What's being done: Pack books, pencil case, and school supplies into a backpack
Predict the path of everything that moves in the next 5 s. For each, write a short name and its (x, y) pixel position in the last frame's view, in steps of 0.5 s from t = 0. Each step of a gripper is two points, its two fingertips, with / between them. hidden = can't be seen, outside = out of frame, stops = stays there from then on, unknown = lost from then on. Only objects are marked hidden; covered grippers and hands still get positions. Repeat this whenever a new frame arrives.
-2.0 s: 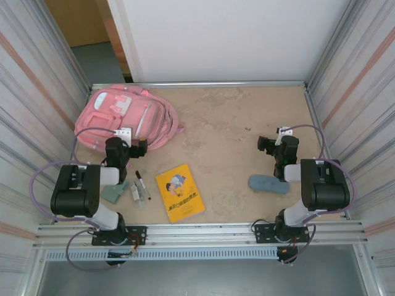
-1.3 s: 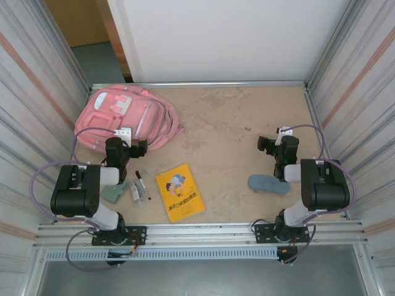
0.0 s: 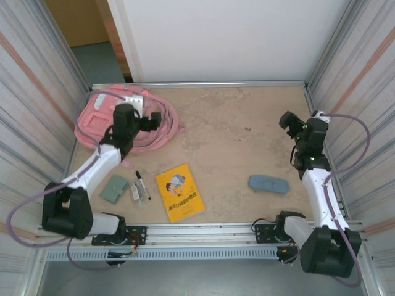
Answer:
pink backpack: (127, 118) (128, 118) (133, 119) (143, 120) (154, 121) (166, 122) (185, 116) (192, 117) stops
robot's left gripper: (134, 109)/(156, 111) (149, 115)/(166, 117) (162, 115)/(162, 115) (199, 116)/(199, 116) (183, 103)/(194, 109) (150, 151)/(163, 147) (158, 136)/(170, 132) (159, 124)/(171, 121) (196, 126)/(211, 130) (197, 125)/(209, 128) (201, 124)/(202, 125)
robot's right gripper: (290, 113)/(308, 126) (228, 148)/(249, 147) (228, 145)/(250, 144) (234, 132)/(253, 140) (213, 117)/(224, 123) (208, 115)/(216, 118) (224, 127)/(227, 129) (200, 147)/(209, 149) (246, 133)/(257, 140) (259, 137)/(272, 145) (239, 143)/(253, 146)

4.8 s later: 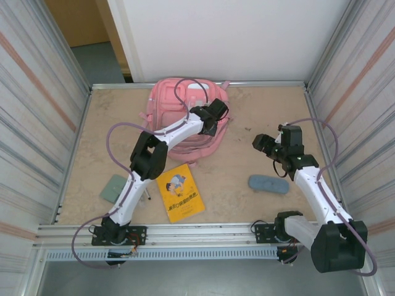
pink backpack: (188, 118) (194, 116) (196, 119) (197, 122) (197, 123) (196, 123) (197, 123) (195, 123) stops
robot's left gripper: (204, 126)/(205, 126) (195, 111)/(197, 112) (199, 115)/(201, 116) (200, 116)/(202, 118) (201, 117)/(203, 119) (199, 116)/(201, 117) (200, 117)/(201, 118) (198, 115)/(199, 116) stops
robot's right gripper: (257, 139)/(270, 146) (232, 132)/(244, 133) (232, 129)/(238, 125) (231, 132)/(238, 128) (231, 137)/(235, 134) (230, 139)/(230, 138) (232, 135)/(238, 134) (225, 135)/(230, 134) (220, 140)/(225, 138) (221, 140)/(222, 140) (207, 150)/(207, 150)

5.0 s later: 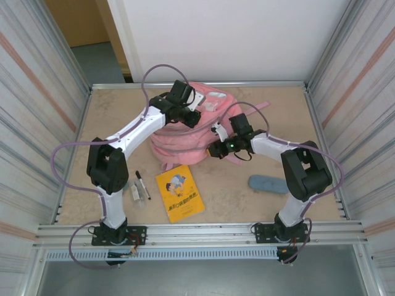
robot's left gripper: (196, 116)/(198, 117) (197, 113)/(199, 114) (197, 113)/(199, 114) (197, 113)/(199, 114) (197, 114)/(199, 115) (205, 118)/(206, 118) (191, 123)/(200, 124) (186, 152)/(197, 153) (179, 155)/(191, 154) (179, 149)/(190, 147) (166, 154)/(178, 151)
robot's right gripper: (206, 150)/(207, 150) (199, 153)/(203, 150) (222, 141)/(229, 139) (202, 153)/(209, 148) (195, 154)/(196, 153) (183, 159)/(186, 157) (210, 145)/(224, 147) (206, 137)/(218, 145) (201, 140)/(201, 140) (195, 118)/(195, 119) (192, 141)/(203, 151)

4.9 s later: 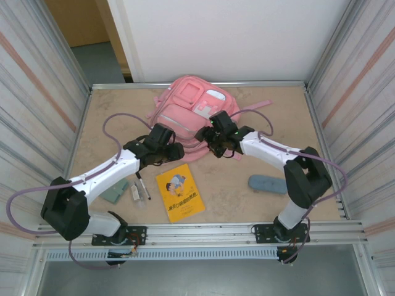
robot's left gripper: (169, 153)/(181, 150) (163, 156)/(174, 153) (169, 149)/(180, 146) (176, 146)/(187, 144) (170, 140)/(181, 136) (175, 141)/(176, 141) (183, 143)/(184, 143) (194, 151)/(196, 152) (193, 151)/(198, 153) (195, 152)/(200, 153) (199, 150)/(201, 151)
robot's right gripper: (197, 137)/(208, 147) (187, 144)/(188, 146) (187, 134)/(187, 134) (188, 121)/(188, 121) (185, 123)/(185, 123) (192, 124)/(192, 124) (202, 125)/(202, 125) (210, 129)/(210, 129) (212, 129)/(212, 129) (210, 130)/(210, 130) (209, 131)/(209, 131)

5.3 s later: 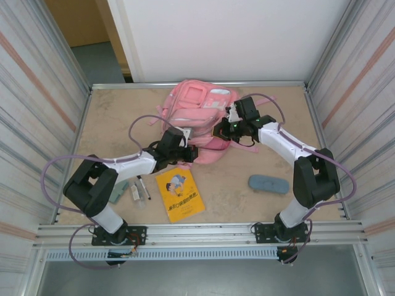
pink backpack: (200, 120) (206, 119) (210, 118) (209, 117) (208, 116) (206, 116) (204, 115) (203, 116) (203, 116) (205, 119) (207, 121)
robot's left gripper: (198, 150)/(198, 150) (180, 146)/(180, 146) (193, 150)/(197, 151) (215, 151)/(223, 152) (215, 151)/(225, 151) (201, 148)/(212, 146) (196, 146)/(208, 144) (194, 146)/(202, 145) (190, 148)/(190, 148) (184, 146)/(184, 146) (200, 150)/(200, 150)
robot's right gripper: (213, 132)/(213, 132) (239, 125)/(239, 125) (237, 131)/(245, 135) (229, 138)/(238, 144) (226, 137)/(226, 137) (219, 133)/(219, 133) (216, 138)/(216, 138) (213, 142)/(213, 142) (214, 142)/(214, 142) (224, 135)/(229, 139) (209, 145)/(217, 145)

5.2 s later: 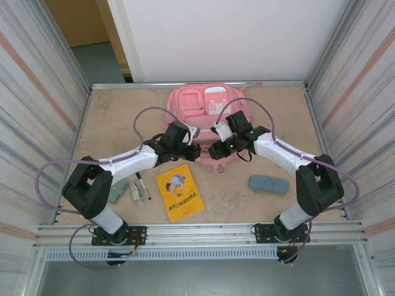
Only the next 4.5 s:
robot's left gripper: (201, 150)/(201, 150) (195, 149)/(195, 149) (166, 135)/(166, 135) (163, 132)/(175, 137) (199, 141)/(203, 155) (205, 144)/(205, 145) (193, 116)/(193, 116) (169, 129)/(179, 132) (155, 195)/(167, 192) (163, 200)/(173, 197)
robot's right gripper: (209, 151)/(216, 147) (210, 147)/(210, 147) (206, 142)/(206, 142) (210, 144)/(213, 141) (247, 129)/(265, 133) (236, 144)/(251, 147) (197, 190)/(211, 184) (189, 194)/(198, 191) (186, 185)/(193, 184) (188, 190)/(192, 189)

